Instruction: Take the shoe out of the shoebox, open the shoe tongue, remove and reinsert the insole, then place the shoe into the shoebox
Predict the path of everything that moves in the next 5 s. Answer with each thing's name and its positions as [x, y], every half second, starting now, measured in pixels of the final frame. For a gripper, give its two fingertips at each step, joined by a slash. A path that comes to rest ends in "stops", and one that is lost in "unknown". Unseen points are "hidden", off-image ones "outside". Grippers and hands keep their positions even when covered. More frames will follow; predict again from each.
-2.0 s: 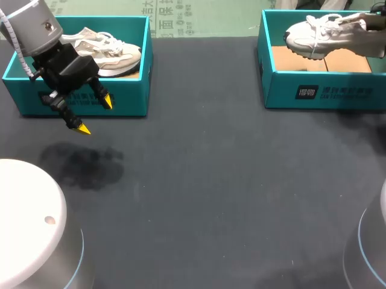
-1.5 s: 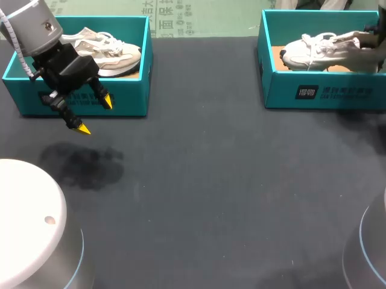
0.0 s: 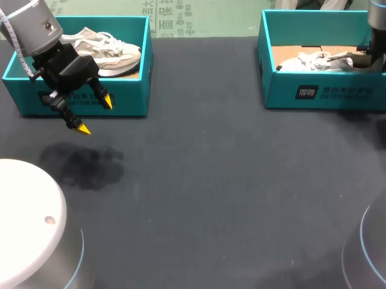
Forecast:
robot's right gripper: [379, 70]/[385, 70] [377, 75]/[382, 75] [375, 76]/[381, 76] [373, 74]/[382, 74] [370, 74]/[383, 74] [364, 72]/outside [361, 62]/outside [358, 48]/outside [353, 40]/outside [350, 39]/[385, 36] [350, 36]/[385, 34]

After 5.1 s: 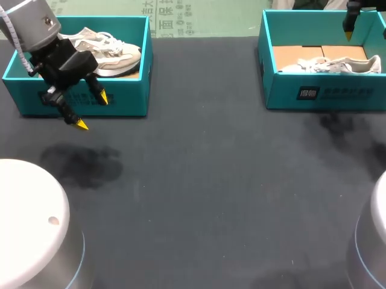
robot's left gripper: [103, 103]/[86, 126] [76, 72]/[73, 93] [53, 54]/[62, 71] [40, 44]/[42, 63] [38, 31]/[25, 51] [44, 27]/[27, 46] [46, 26]/[25, 43] [44, 22]/[19, 37] [38, 20]/[10, 34] [43, 19]/[12, 27] [49, 26]/[20, 28]

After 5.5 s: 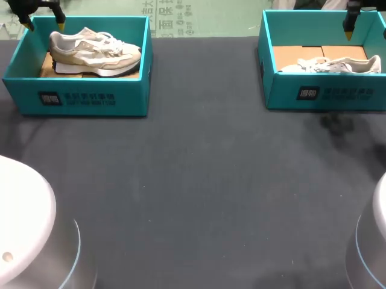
white and beige sneaker: [93, 54] [93, 54] [93, 54] [93, 54] [93, 54] [91, 54] [89, 54] [87, 50] [87, 35] [86, 20] [80, 7]
robot's left gripper: [61, 27]/[34, 27] [67, 37]/[40, 35] [69, 46]/[43, 43] [72, 49]/[47, 47] [64, 54]/[48, 52] [58, 53]/[53, 52] [52, 53]/[47, 53] [47, 52]/[42, 51] [49, 38]/[43, 37] [44, 19]/[39, 19] [31, 5]/[24, 4]

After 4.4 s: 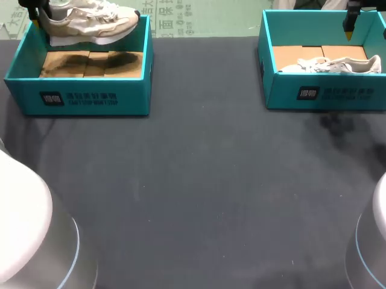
white and beige sneaker: [87, 23] [81, 10] [75, 8] [79, 34] [98, 76] [117, 119] [140, 153] [161, 175] [179, 182] [202, 184] [207, 185]
robot's left gripper: [46, 24]/[41, 24] [34, 6]/[28, 6] [21, 10]/[14, 10] [22, 35]/[15, 34] [39, 72]/[31, 71] [51, 106]/[43, 104] [89, 153]/[82, 151] [92, 156]/[85, 154] [123, 172]/[116, 170] [148, 177]/[142, 176] [155, 180]/[149, 179]

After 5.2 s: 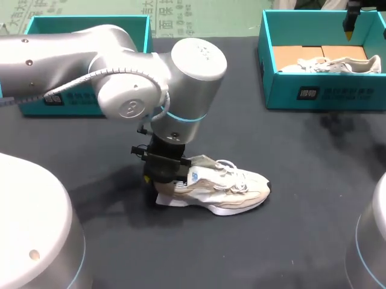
robot's left gripper: [156, 180]/[150, 178] [159, 179]/[137, 174] [154, 162]/[117, 165] [126, 152]/[89, 168] [122, 151]/[87, 170] [101, 155]/[74, 182] [103, 165]/[88, 193] [104, 172]/[97, 201] [116, 176]/[109, 205] [135, 171]/[131, 199] [147, 167]/[145, 192]

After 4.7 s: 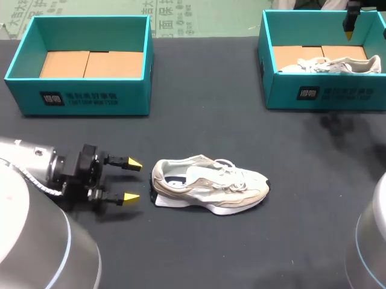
robot's left gripper: [141, 169]/[139, 195] [147, 167]/[145, 192] [156, 169]/[154, 194] [163, 170]/[160, 195] [167, 171]/[164, 196] [174, 172]/[171, 197] [180, 173]/[177, 199] stops
robot's right gripper: [350, 36]/[385, 34] [350, 36]/[385, 34] [350, 36]/[385, 34] [350, 36]/[385, 34] [350, 36]/[385, 34] [350, 36]/[385, 34] [350, 36]/[385, 34] [350, 36]/[385, 34] [350, 36]/[385, 34] [333, 40]/[368, 40] [281, 61]/[318, 64]

